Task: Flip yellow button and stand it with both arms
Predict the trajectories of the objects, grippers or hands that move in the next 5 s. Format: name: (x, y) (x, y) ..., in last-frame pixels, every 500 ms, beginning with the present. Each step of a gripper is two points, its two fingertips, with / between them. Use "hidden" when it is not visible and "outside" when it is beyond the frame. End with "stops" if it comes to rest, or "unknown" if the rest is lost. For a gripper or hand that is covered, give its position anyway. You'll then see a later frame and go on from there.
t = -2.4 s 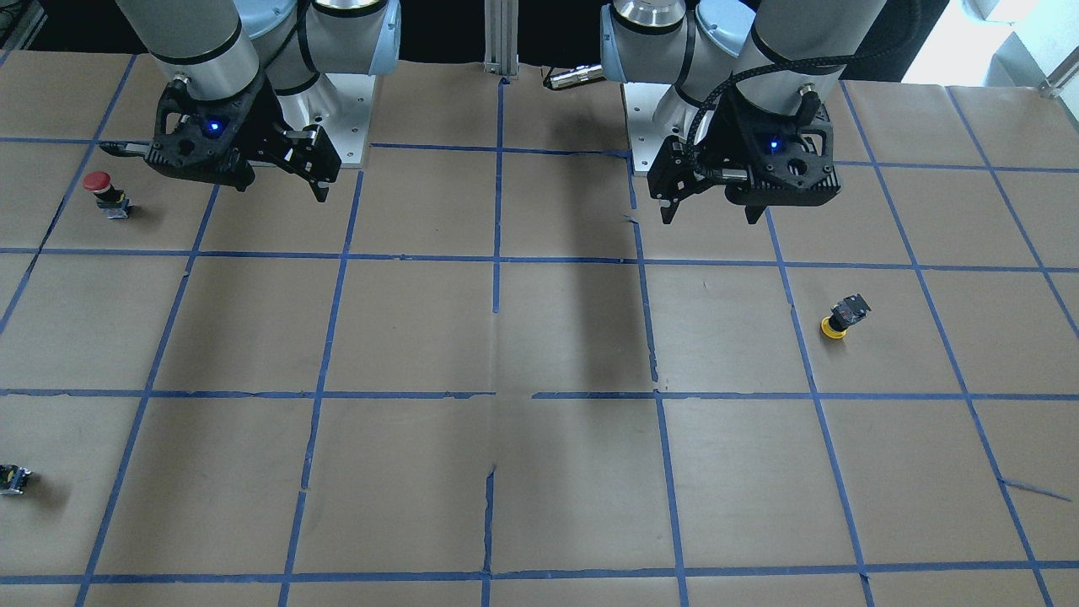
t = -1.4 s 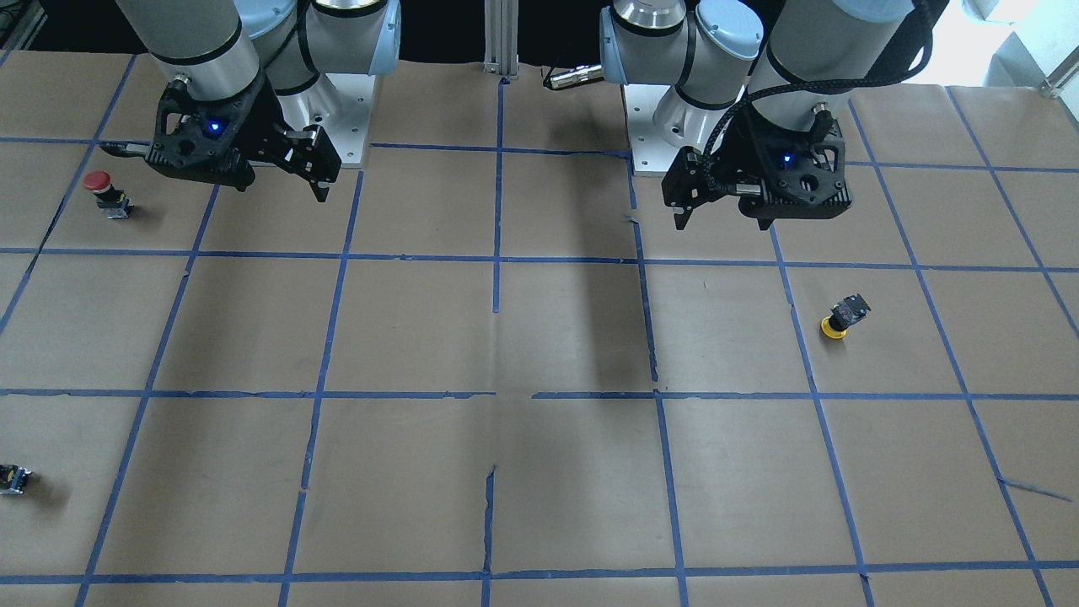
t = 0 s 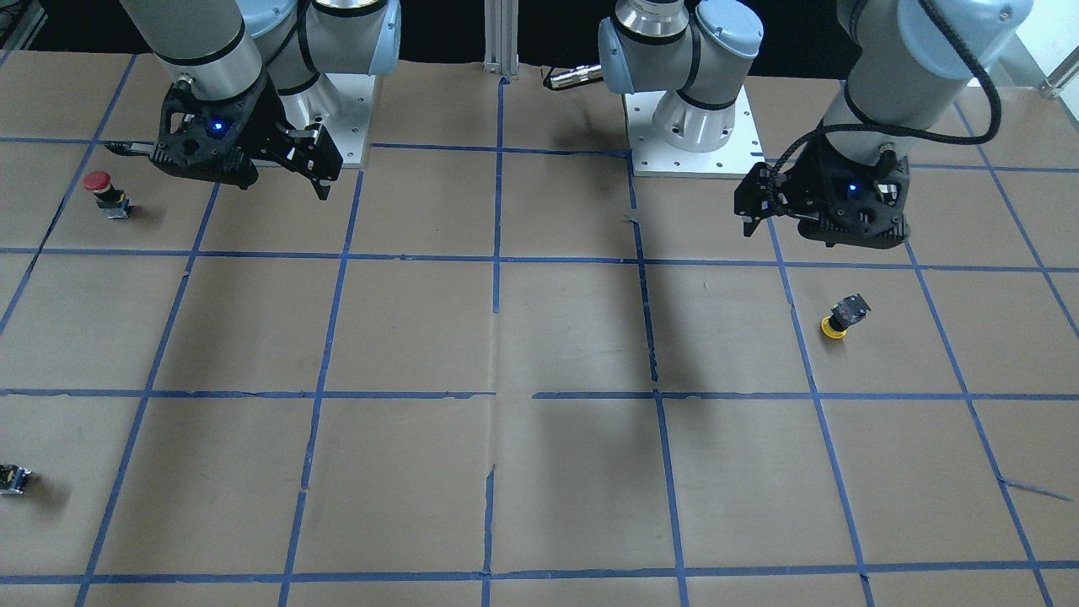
robot's left gripper: (834, 243)/(760, 232) (885, 272)/(819, 250) (887, 294)/(830, 264) (878, 302)/(833, 262) (873, 314)/(837, 268) (874, 318)/(841, 272) (870, 329)/(838, 281) (873, 335)/(842, 287) (867, 333)/(836, 285) (861, 330)/(834, 289) (855, 321)/(841, 301)
robot's right gripper: (322, 194)/(251, 184) (323, 194)/(251, 184) (323, 193)/(252, 184) (323, 193)/(252, 183) (324, 193)/(252, 184) (324, 193)/(252, 184) (320, 195)/(248, 185) (314, 180)/(240, 170) (314, 165)/(240, 155) stops

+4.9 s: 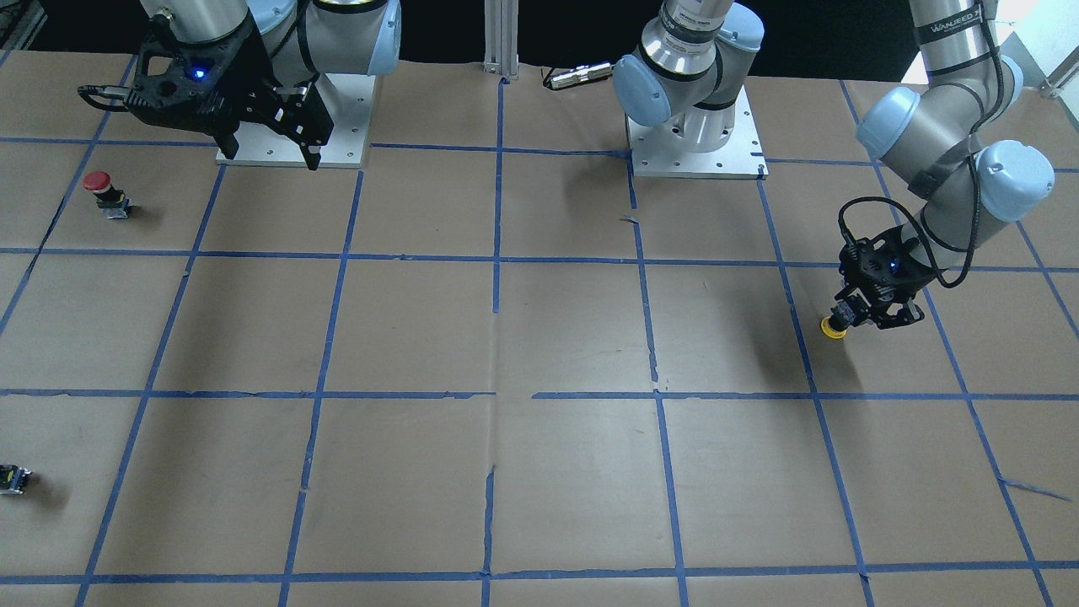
yellow push button: (845, 317) (842, 320) (784, 291) (718, 258) (637, 214) (555, 169) (472, 123) (470, 121) (468, 119) (468, 116) (471, 110)
robot's left gripper: (854, 321)/(840, 300) (855, 324)/(838, 304) (805, 297)/(785, 278) (730, 257)/(709, 236) (619, 206)/(602, 182) (536, 161)/(524, 134) (490, 127)/(482, 98) stops
robot's right gripper: (313, 164)/(238, 154) (314, 164)/(240, 154) (315, 164)/(241, 154) (337, 167)/(271, 156) (363, 171)/(323, 153) (374, 169)/(358, 144) (399, 150)/(395, 122) (414, 126)/(414, 101) (422, 128)/(423, 100) (437, 130)/(435, 102) (442, 128)/(440, 104)

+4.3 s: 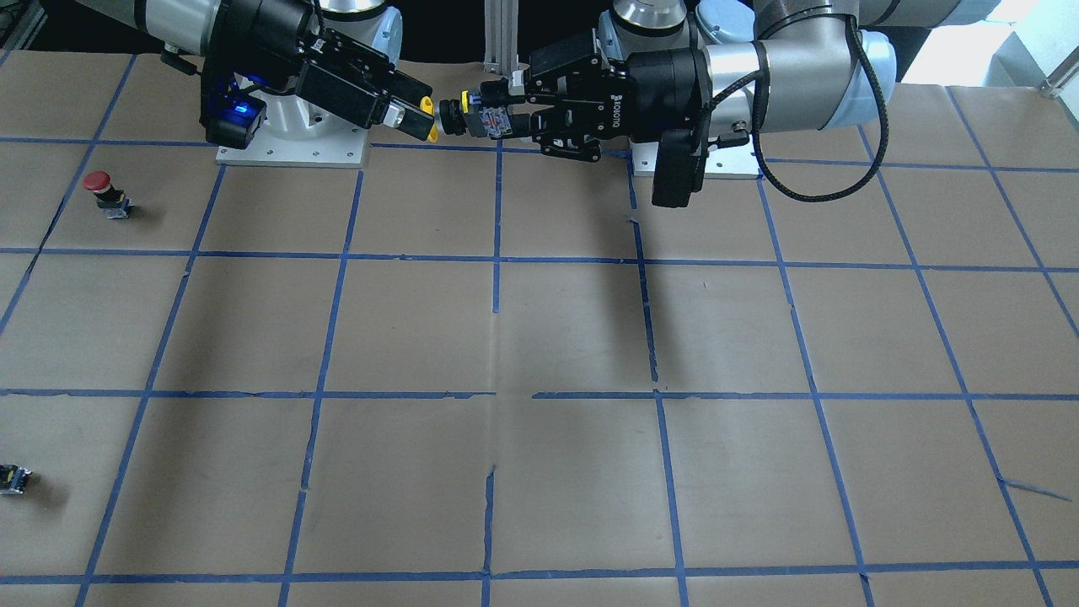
yellow push button: (467, 118) (470, 113) (473, 107) (464, 109) (387, 154) (310, 198) (229, 226) (147, 242) (82, 274) (51, 287) (34, 293)
robot's left gripper: (488, 126)/(480, 97) (488, 126)/(480, 97) (487, 125)/(480, 96) (502, 140)/(486, 77) (503, 138)/(487, 74) (522, 161)/(493, 101) (595, 218)/(545, 177) (656, 233)/(595, 203) stops
robot's right gripper: (432, 128)/(430, 100) (440, 129)/(438, 103) (447, 126)/(445, 109) (450, 120)/(449, 108) (420, 145)/(419, 134) (298, 207)/(292, 199) (214, 234)/(194, 231) (140, 247)/(112, 254) (80, 277)/(50, 291) (58, 282)/(30, 300) (43, 286)/(20, 306)

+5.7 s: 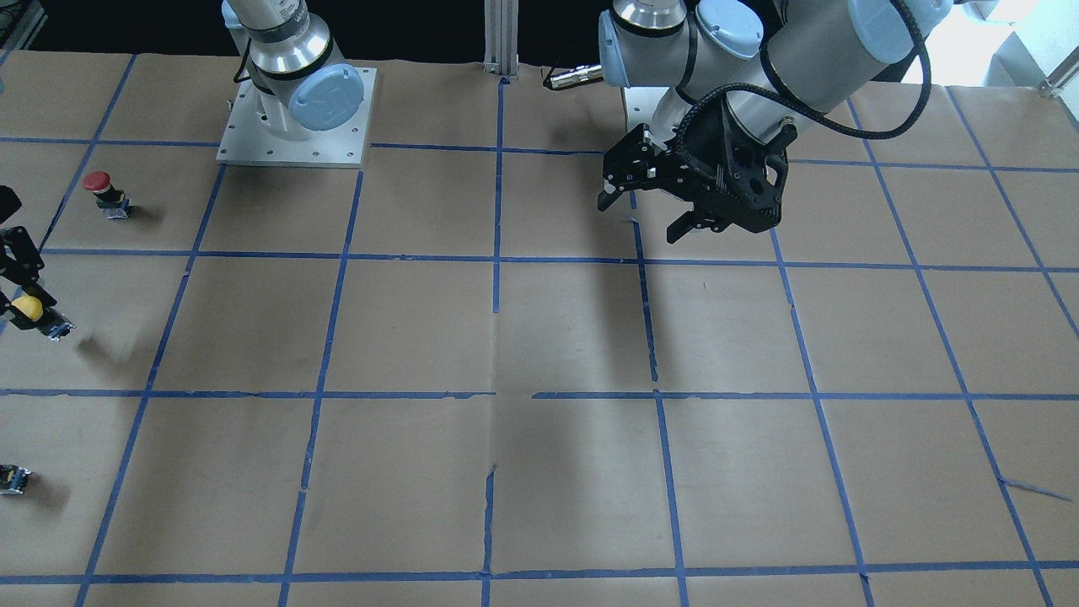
yellow push button: (42, 317) (52, 321) (61, 322) (69, 317) stops
robot's left gripper: (665, 237)/(603, 208) (698, 241)/(632, 219) (751, 227)/(679, 219) (775, 213)/(699, 212) (775, 214)/(698, 215) (777, 214)/(698, 212) (775, 214)/(697, 212) (776, 215)/(698, 213) (765, 214)/(687, 210) stops
robot's right gripper: (50, 306)/(32, 325) (54, 308)/(37, 328) (65, 310)/(49, 329) (72, 305)/(54, 326) (80, 282)/(45, 326) (70, 252)/(19, 299) (49, 219)/outside (71, 195)/(0, 199) (128, 195)/(66, 181) (211, 175)/(142, 159) (253, 156)/(179, 140)

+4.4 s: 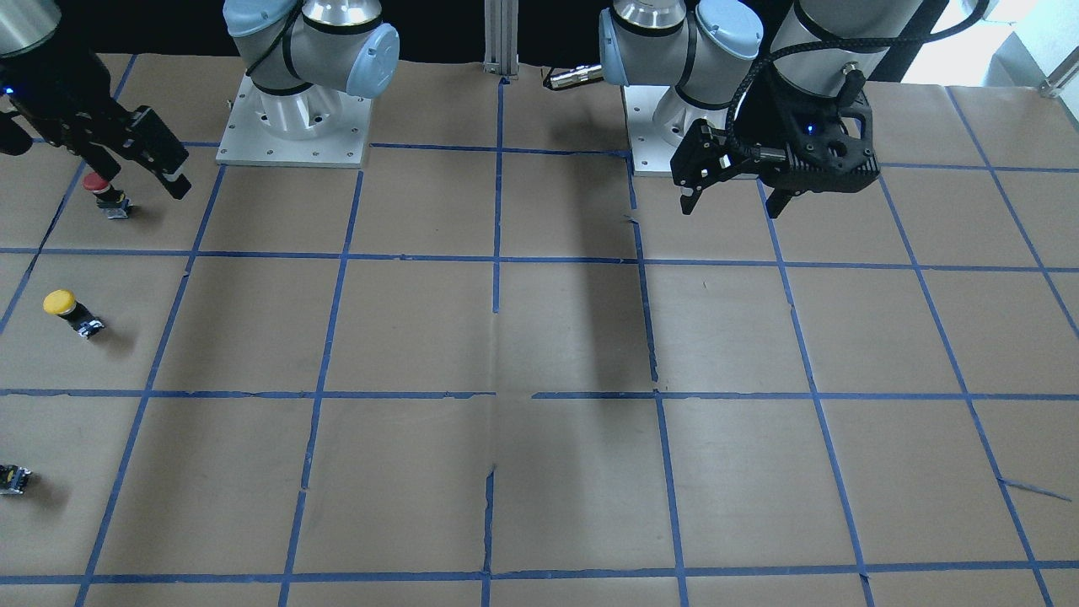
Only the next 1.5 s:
robot's right gripper: (203, 182)/(136, 165) (246, 156)/(172, 140) (285, 155)/(208, 139) (303, 155)/(229, 142)

